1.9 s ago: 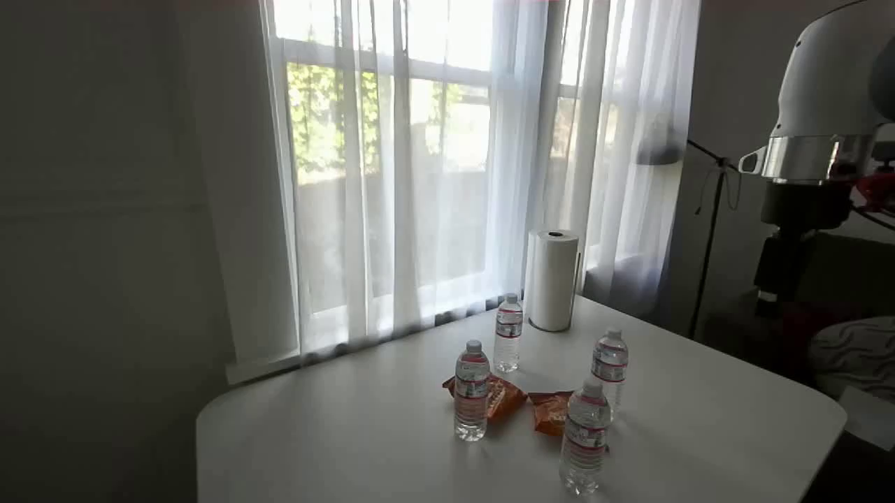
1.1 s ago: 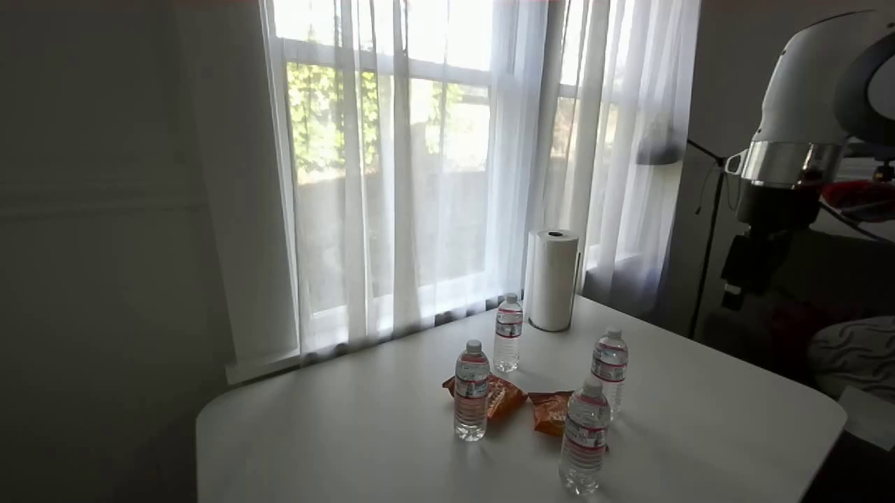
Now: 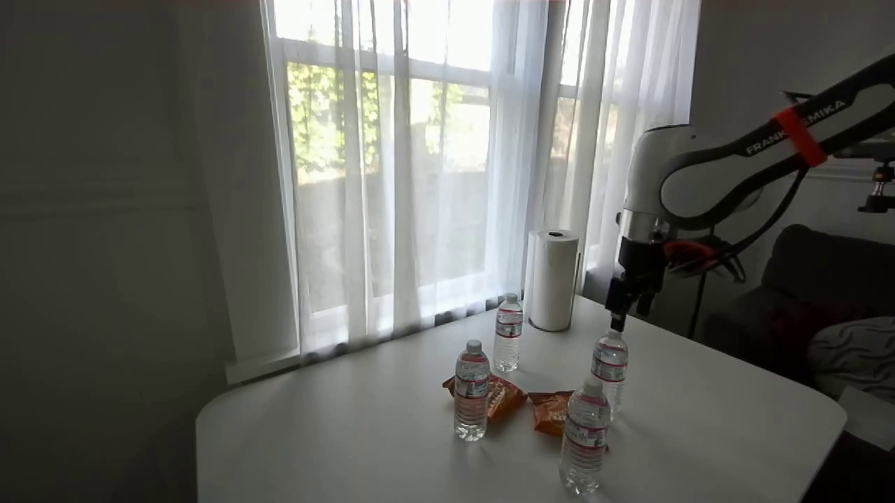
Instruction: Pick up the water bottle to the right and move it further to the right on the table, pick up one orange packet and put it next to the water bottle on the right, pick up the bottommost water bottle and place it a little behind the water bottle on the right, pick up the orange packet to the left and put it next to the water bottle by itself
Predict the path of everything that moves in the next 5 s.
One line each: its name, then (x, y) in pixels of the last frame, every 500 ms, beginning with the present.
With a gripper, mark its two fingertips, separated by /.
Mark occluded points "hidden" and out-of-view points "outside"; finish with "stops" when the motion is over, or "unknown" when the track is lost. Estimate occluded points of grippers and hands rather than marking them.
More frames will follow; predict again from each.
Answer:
clear water bottle: (607, 374) (607, 374) (605, 373) (608, 363) (628, 321) (629, 324) (639, 313) (631, 312) (638, 320) stops
gripper: (642, 314)/(618, 328) (623, 329)/(605, 340) (612, 334)/(605, 339) (617, 324)/(609, 328) (639, 284)/(630, 287) (642, 288)/(632, 290) (650, 280)/(641, 283) (642, 282)/(632, 284) (648, 290)/(638, 291) (654, 279)/(632, 283) (661, 272)/(627, 275)

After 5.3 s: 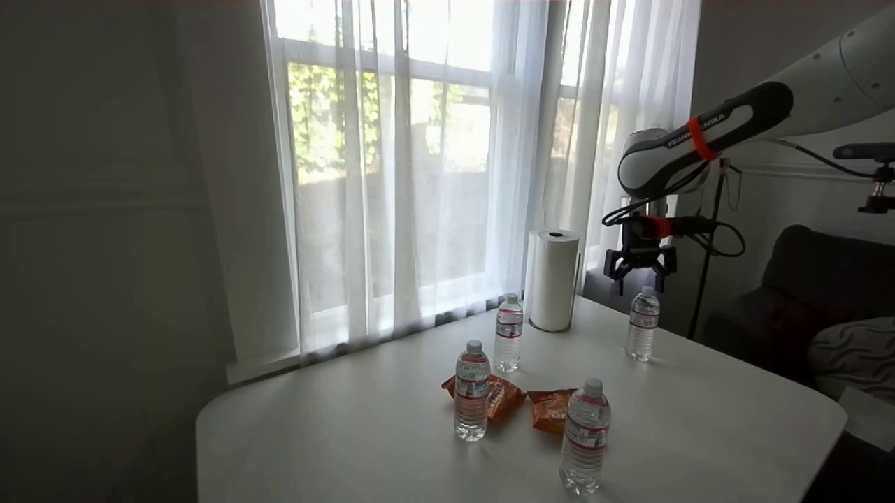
orange snack packet: (565, 415) (565, 415) (565, 415) (565, 416) (565, 416) (564, 415) (569, 405) (593, 381) (620, 358) (626, 355) (619, 358)
gripper: (659, 290)/(622, 294) (658, 301)/(620, 305) (638, 352)/(598, 354) (616, 390)/(574, 389) (601, 411)/(563, 407) (583, 416)/(568, 414) (574, 409)/(573, 409) (604, 381)/(604, 381) (636, 354)/(635, 355) stops

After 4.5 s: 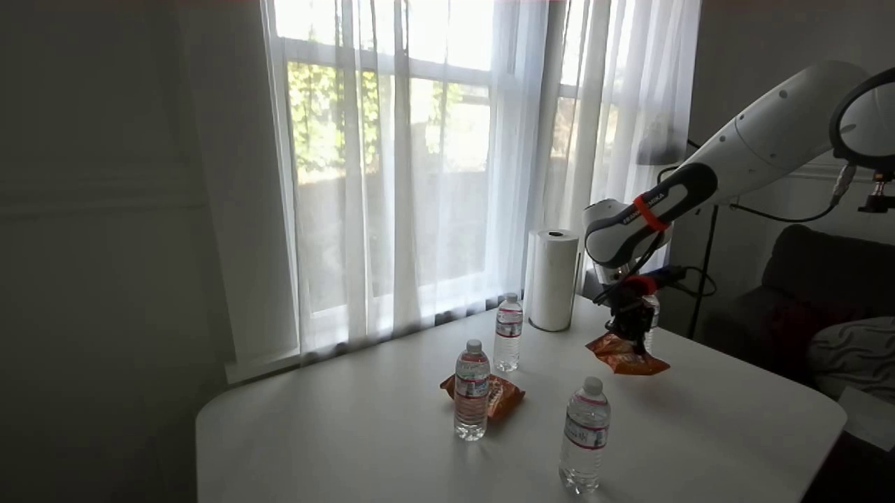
orange snack packet: (626, 355) (619, 358) (613, 361) stops
gripper: (642, 352)/(641, 353) (637, 356)/(637, 356) (626, 355)/(626, 356) (627, 352)/(621, 357) (623, 333)/(607, 347) (615, 324)/(594, 337) (606, 333)/(584, 347) (604, 337)/(586, 353) (615, 345)/(604, 363) (614, 362)/(611, 383) (603, 378)/(604, 395)

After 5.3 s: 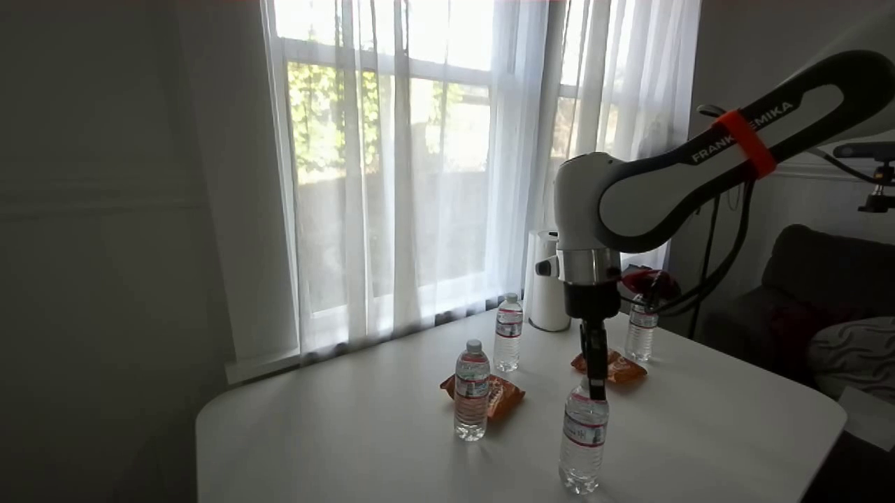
clear water bottle: (583, 435) (582, 435) (598, 422) (615, 408) (632, 394) (674, 377) (714, 361) (735, 357) (744, 356) (728, 360) (724, 358)
gripper: (597, 387)/(598, 397) (594, 387)/(596, 396) (598, 377)/(599, 386) (620, 360)/(620, 366) (644, 350)/(642, 355) (684, 333)/(682, 339) (723, 322)/(719, 328) (750, 320)/(743, 324) (758, 321)/(749, 325) (744, 326)/(734, 328) (741, 325)/(730, 327)

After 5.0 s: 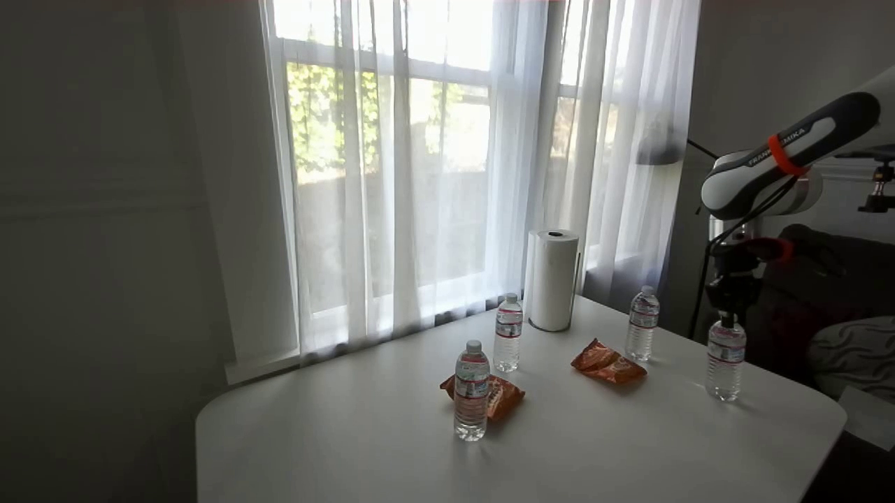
gripper: (741, 325)/(730, 327) (745, 314)/(719, 319) (726, 302)/(697, 309) (677, 301)/(643, 306) (619, 328)/(580, 329) (577, 353)/(541, 354) (548, 375)/(516, 380) (532, 382)/(506, 393) (517, 382)/(500, 393) (511, 386)/(495, 400) (509, 392)/(498, 402)

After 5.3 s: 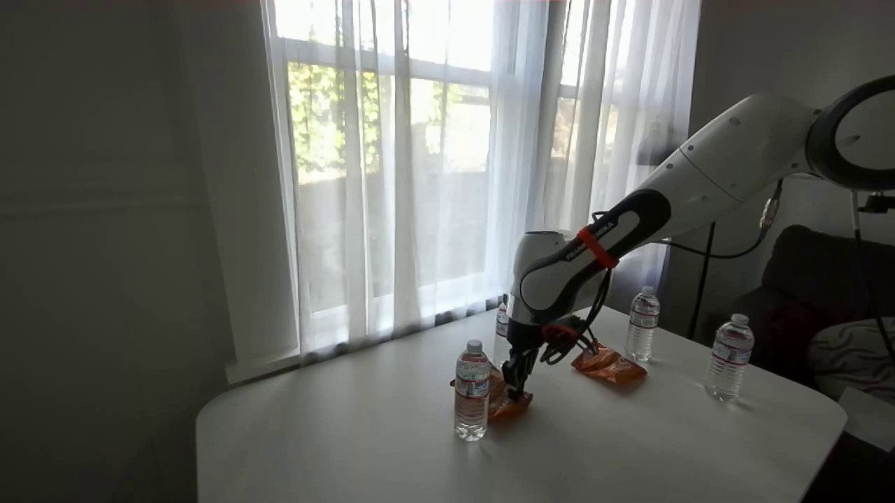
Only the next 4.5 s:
orange snack packet: (492, 393) (532, 387) (572, 382) (593, 381) (596, 383) (615, 398) (646, 387) (674, 391) (692, 406) (701, 416)
gripper: (517, 394)/(513, 398) (548, 382)/(547, 382) (599, 375)/(599, 375) (625, 376)/(625, 376) (624, 377)/(624, 378) (644, 392)/(644, 392) (672, 384)/(672, 384) (705, 388)/(705, 388) (725, 405)/(724, 405) (734, 410)/(733, 412)

